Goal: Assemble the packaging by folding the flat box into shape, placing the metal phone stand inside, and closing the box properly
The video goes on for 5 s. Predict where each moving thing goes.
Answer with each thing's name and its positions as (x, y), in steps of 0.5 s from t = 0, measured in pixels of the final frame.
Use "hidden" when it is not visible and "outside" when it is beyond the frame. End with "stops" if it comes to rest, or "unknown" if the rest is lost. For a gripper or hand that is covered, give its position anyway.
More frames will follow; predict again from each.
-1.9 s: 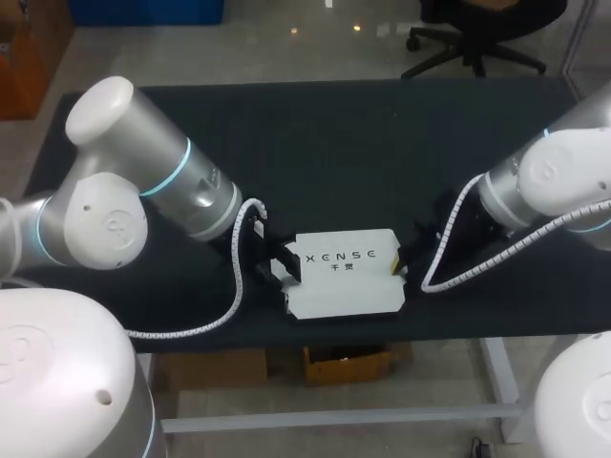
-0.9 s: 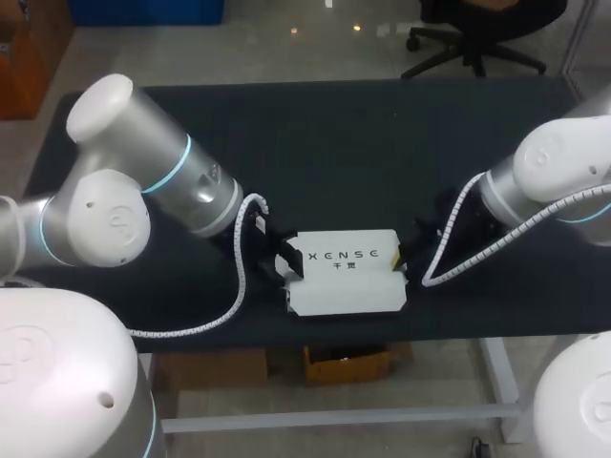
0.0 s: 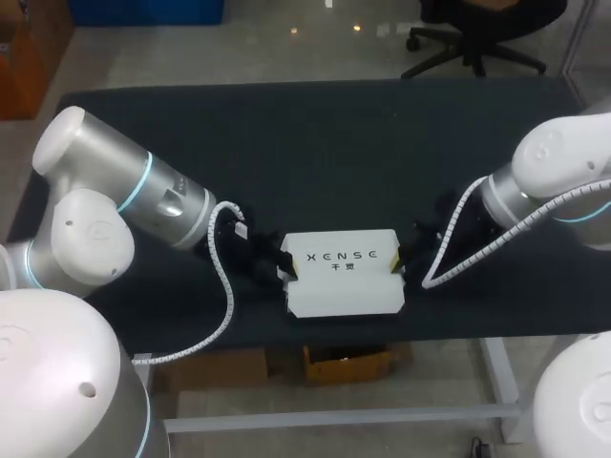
robot's left gripper: (284, 275) (286, 275) (287, 274) (287, 274) (287, 274) (289, 272) (291, 272) (295, 269) (295, 271) stops

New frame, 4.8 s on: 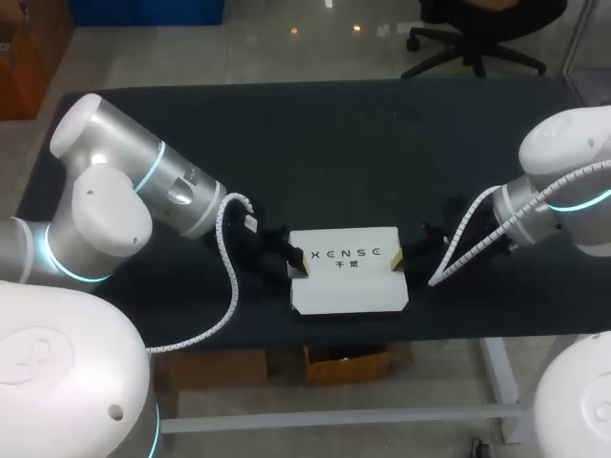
robot's left gripper: (294, 272) (291, 274) (293, 272) (293, 269) (293, 268) (294, 265) (293, 261) (294, 257) (295, 253) (295, 250) (294, 248)
robot's right gripper: (406, 270) (406, 270) (404, 269) (405, 266) (405, 265) (405, 261) (404, 257) (403, 254) (404, 249) (403, 245) (403, 243)

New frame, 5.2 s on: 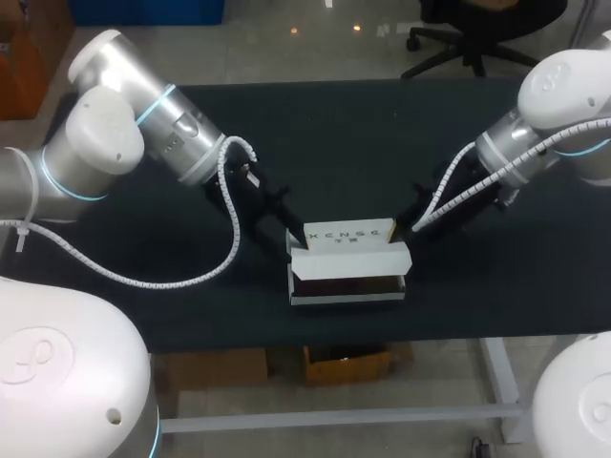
robot's left gripper: (295, 247) (296, 247) (298, 247) (298, 244) (298, 242) (299, 240) (298, 238) (297, 237) (298, 235) (298, 232) (301, 229)
robot's right gripper: (403, 244) (404, 246) (405, 246) (404, 247) (403, 244) (403, 240) (401, 239) (401, 236) (399, 234) (399, 229) (398, 226)

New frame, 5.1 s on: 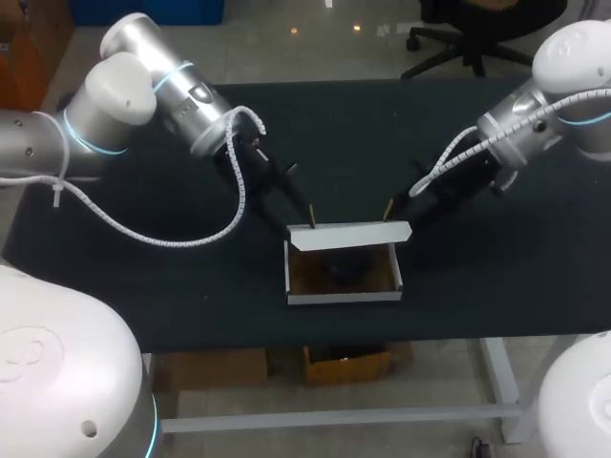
robot's left gripper: (301, 228) (302, 225) (302, 224) (302, 227) (299, 233) (298, 237) (297, 239) (296, 242) (294, 245) (293, 245) (290, 239)
robot's right gripper: (398, 225) (398, 225) (396, 224) (395, 225) (394, 230) (395, 236) (396, 239) (395, 243) (395, 246) stops

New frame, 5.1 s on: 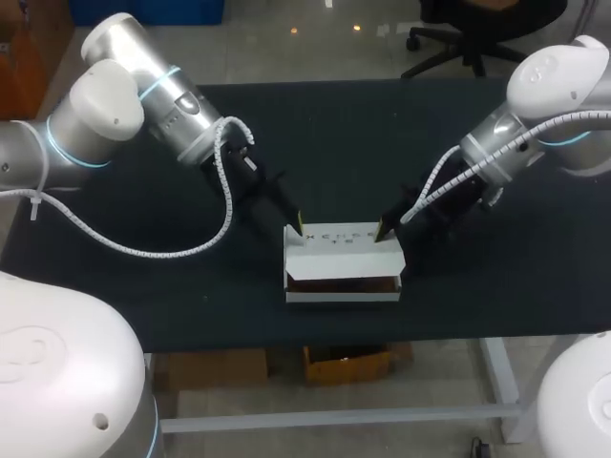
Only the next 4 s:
robot's left gripper: (288, 236) (295, 218) (312, 202) (327, 195) (332, 194) (333, 193) (316, 192) (316, 208) (318, 208)

